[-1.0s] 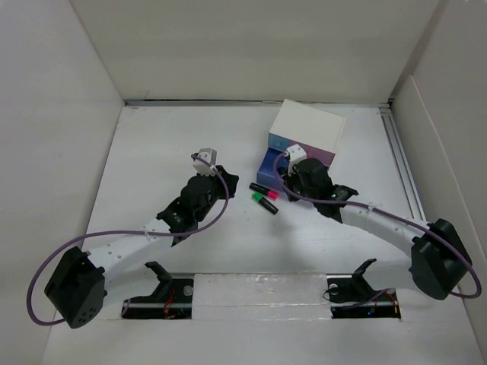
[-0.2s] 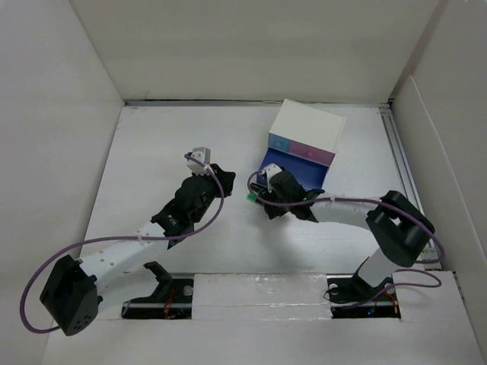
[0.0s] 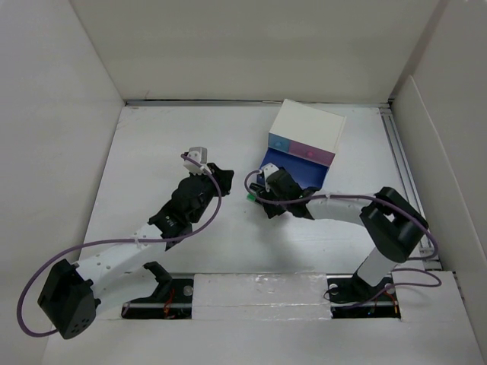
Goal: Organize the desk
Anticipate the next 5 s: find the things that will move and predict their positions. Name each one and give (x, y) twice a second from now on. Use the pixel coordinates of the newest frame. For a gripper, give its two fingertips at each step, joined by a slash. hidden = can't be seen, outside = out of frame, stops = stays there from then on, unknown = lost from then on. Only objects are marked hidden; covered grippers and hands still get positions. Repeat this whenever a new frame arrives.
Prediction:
green-capped highlighter: (262, 202) (263, 198) (282, 172) hidden hidden hidden hidden hidden hidden hidden hidden
pink-capped highlighter: (264, 191) hidden (266, 189) (266, 189) hidden hidden hidden hidden hidden (282, 162) (292, 176)
wide blue drawer: (291, 175) (291, 175) (291, 175) (291, 175) (292, 172) (295, 167) (296, 165) (296, 165) (294, 168) (291, 175) (291, 175)
robot's right gripper: (266, 209)/(276, 203) (267, 206)/(270, 205) (270, 191)/(275, 188) (290, 170)/(303, 166) (276, 194)/(278, 193) (265, 196)/(276, 189) (263, 198)/(272, 192) (260, 200)/(269, 195) (262, 199)/(266, 196) (287, 166)/(295, 163) (297, 168)/(297, 168)

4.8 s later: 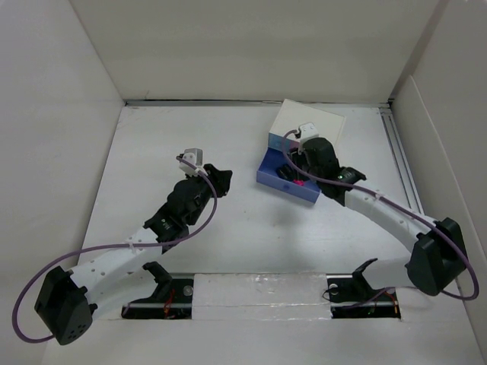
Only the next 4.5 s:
wide blue drawer: (291, 175) (291, 175) (291, 175) (292, 173) (295, 167) (297, 162) stops
robot's left gripper: (224, 171)/(230, 170) (227, 172)/(233, 172) (231, 173)/(238, 173) (231, 172)/(238, 172) (230, 172)/(237, 172) (230, 172)/(237, 172) (230, 172)/(237, 172) (229, 172)/(238, 173) (223, 173)/(234, 174) (194, 174)/(204, 176)
robot's right gripper: (295, 166)/(303, 164) (286, 186)/(286, 186) (280, 195)/(280, 195) (284, 200)/(284, 200) (296, 174)/(296, 174) (299, 166)/(299, 166) (305, 162)/(305, 162) (284, 165)/(299, 164) (283, 190)/(307, 178) (351, 196)/(370, 181)

